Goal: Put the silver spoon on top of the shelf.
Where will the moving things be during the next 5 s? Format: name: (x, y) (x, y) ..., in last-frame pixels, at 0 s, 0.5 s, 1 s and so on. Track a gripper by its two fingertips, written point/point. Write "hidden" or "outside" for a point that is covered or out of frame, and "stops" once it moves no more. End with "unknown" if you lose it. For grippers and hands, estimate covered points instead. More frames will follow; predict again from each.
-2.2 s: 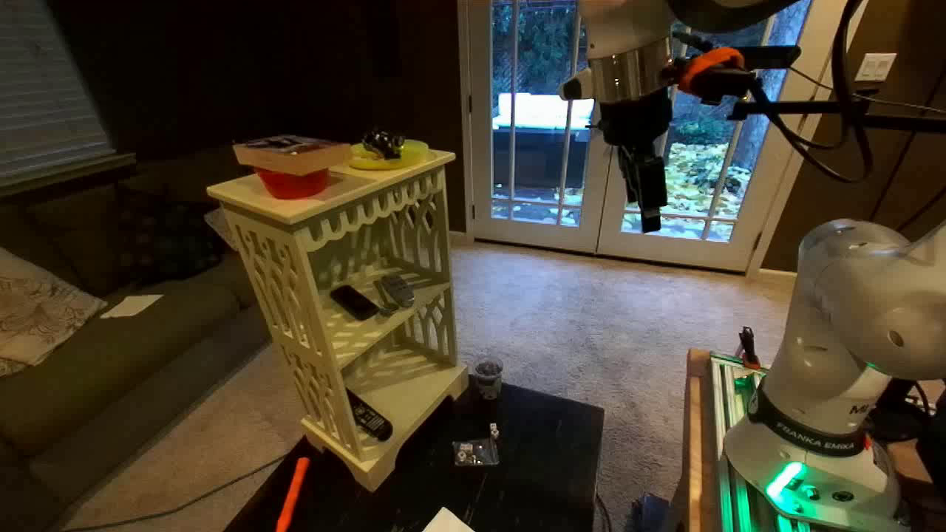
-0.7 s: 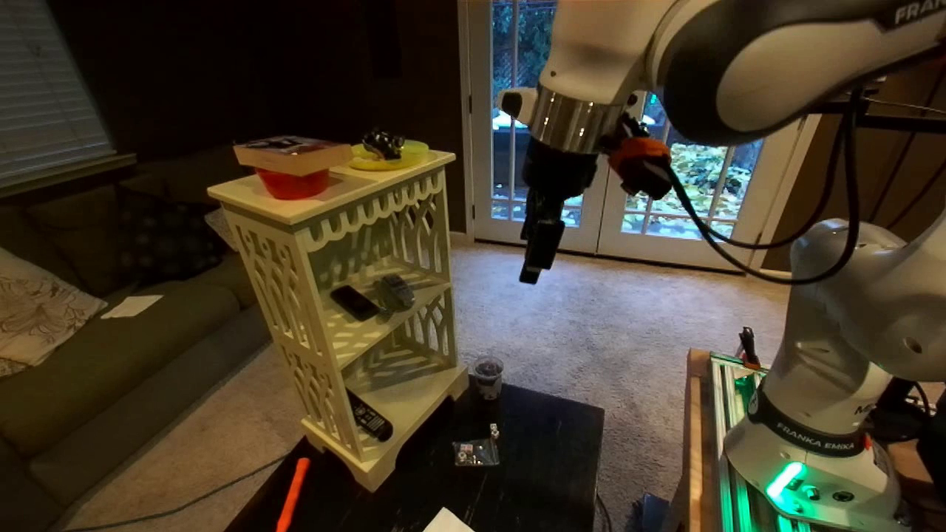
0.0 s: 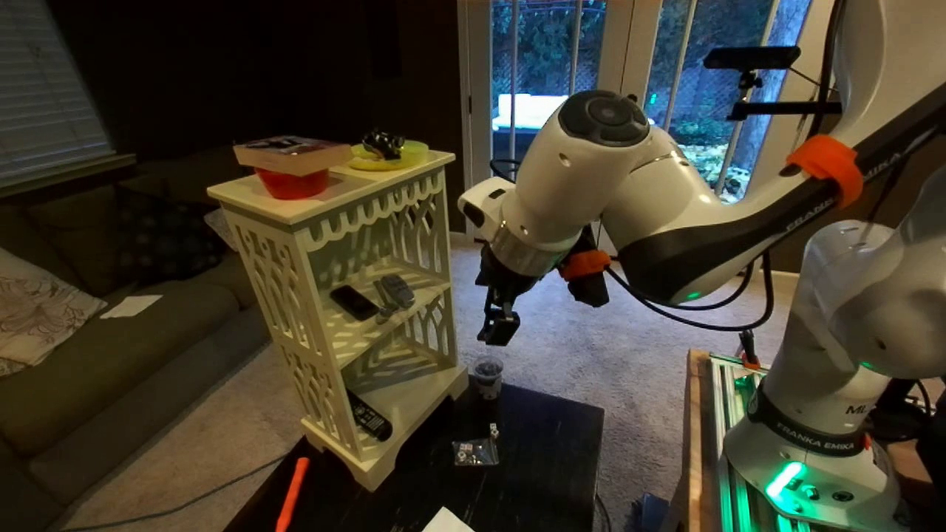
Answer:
gripper: (480, 284)/(481, 335) (478, 282)/(481, 333) (464, 328)/(462, 386) (435, 323)/(431, 381) (436, 325)/(431, 382) (429, 349)/(429, 406) (414, 368)/(419, 417) (405, 385)/(410, 431) (404, 384)/(409, 431) (408, 367)/(410, 412) (403, 320)/(399, 359)

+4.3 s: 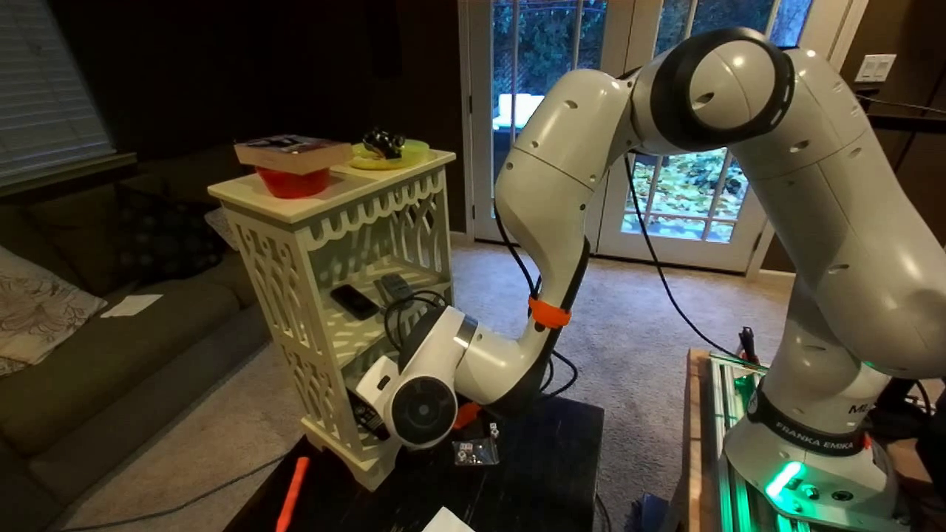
gripper: (405, 384)/(410, 430) (409, 337)/(406, 377) (392, 318)/(389, 356) (385, 324)/(384, 362) (393, 312)/(391, 349) (417, 278)/(416, 311) (426, 291)/(427, 322) (417, 276)/(410, 303) (398, 241)/(387, 267) (408, 249)/(399, 278) (417, 265)/(409, 295)

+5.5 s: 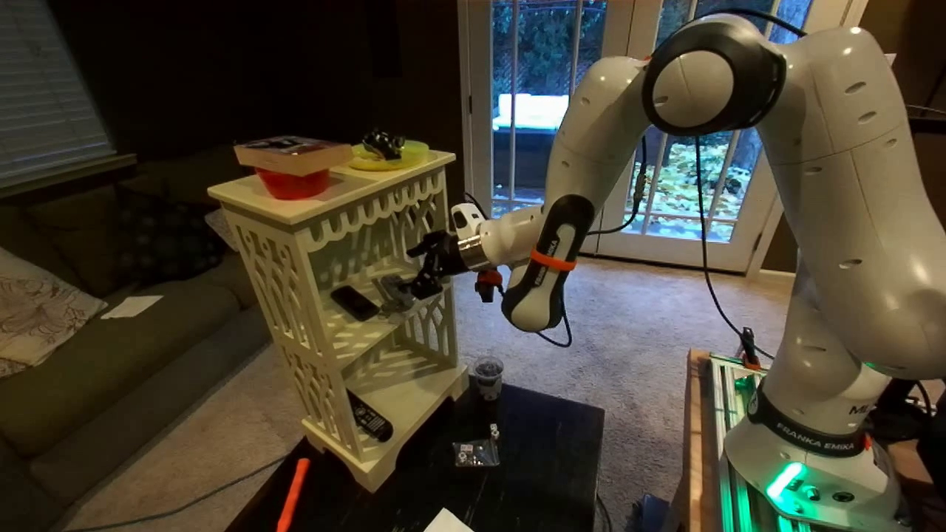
gripper: (408, 256)/(400, 289) (405, 264)/(400, 302) (398, 280)/(398, 321) (392, 307)/(395, 346) (391, 309)/(394, 347) (392, 295)/(399, 331) (392, 291)/(400, 326) (393, 287)/(398, 321) (393, 289)/(396, 320) (392, 283)/(394, 313) (384, 285)/(385, 312)

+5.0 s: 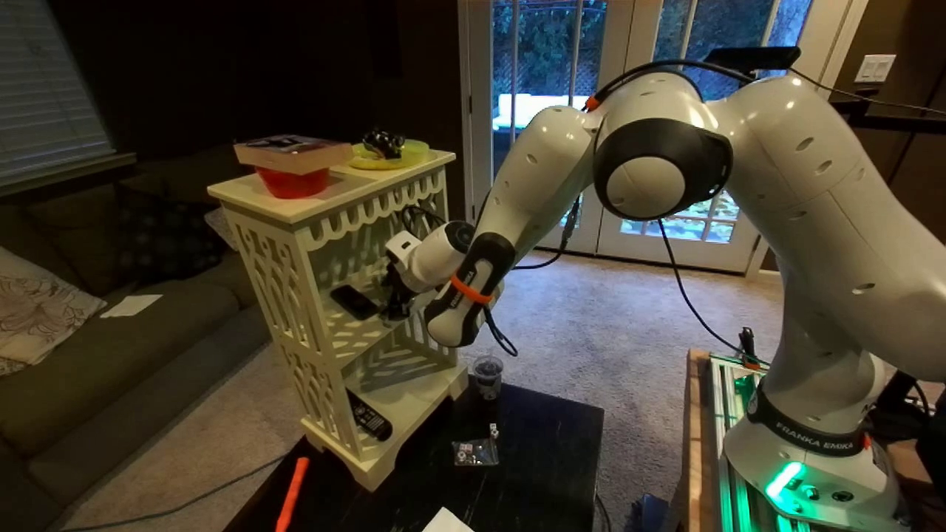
silver spoon: (377, 300) (375, 300) (374, 300) (373, 299) (374, 284) (375, 268) (381, 265) (408, 263) (429, 248) (428, 249) (422, 255)
gripper: (384, 285)/(385, 312) (384, 290)/(385, 314) (384, 295)/(385, 313) (385, 305)/(386, 309) (387, 291)/(387, 294) (386, 275)/(386, 278) (388, 267)/(388, 271) (428, 270)/(428, 273) (465, 249)/(466, 251) (446, 240)/(448, 242) (462, 255)/(465, 257)

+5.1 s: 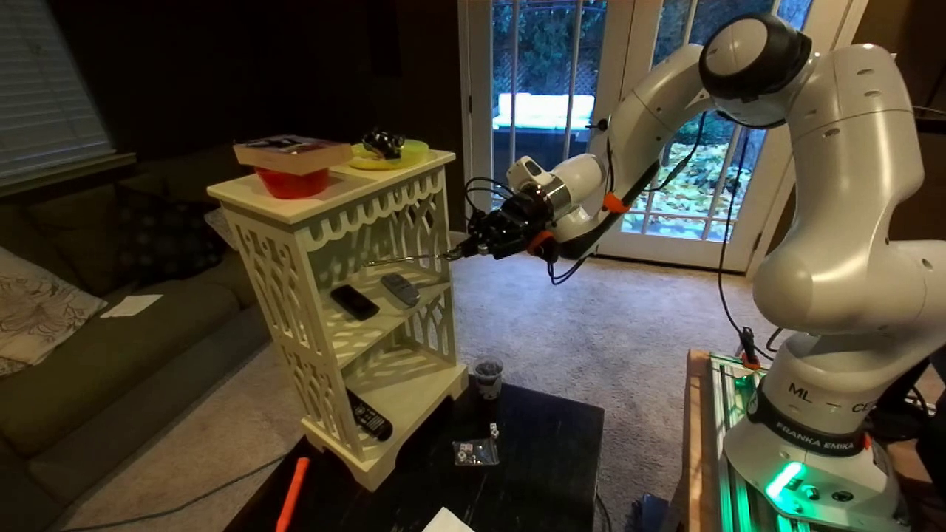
silver spoon: (420, 257) (416, 257) (407, 241) (402, 220) (402, 197) (415, 171) (416, 153) (418, 123) (420, 93) (422, 77) (430, 69)
gripper: (461, 255)/(465, 258) (457, 255)/(461, 258) (451, 244)/(454, 246) (436, 215)/(439, 216) (439, 205)/(441, 207) (473, 178)/(478, 180) (472, 169)/(476, 171) (461, 144)/(462, 147) (440, 106)/(440, 109) (447, 88)/(447, 91) (451, 83)/(451, 87)

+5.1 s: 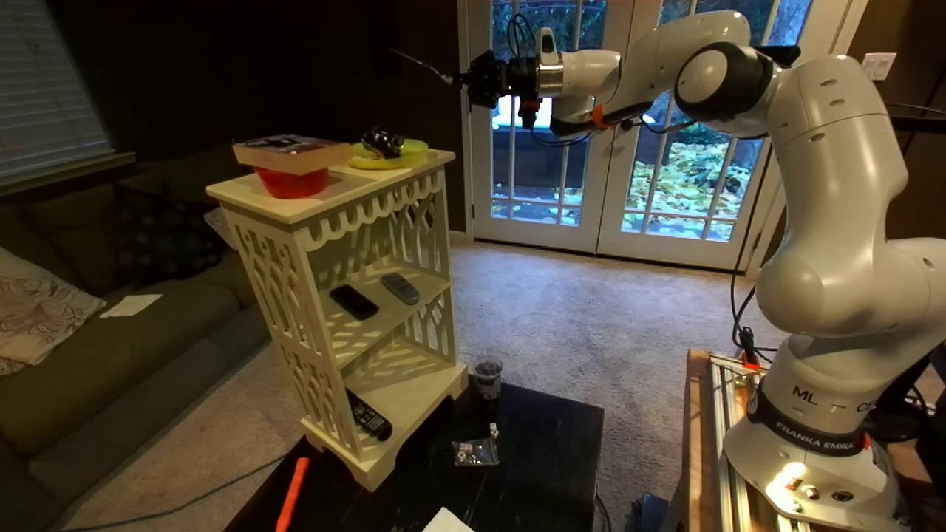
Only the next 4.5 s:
silver spoon: (432, 68) (423, 18) (436, 1) (436, 3) hidden hidden (417, 1) (407, 8) (397, 20) (429, 73)
gripper: (451, 83)/(451, 87) (443, 40)/(443, 44) outside outside/(431, 1) outside outside (443, 8)/(445, 15) (443, 31)/(446, 37) (433, 33)/(436, 39) (461, 73)/(464, 76)

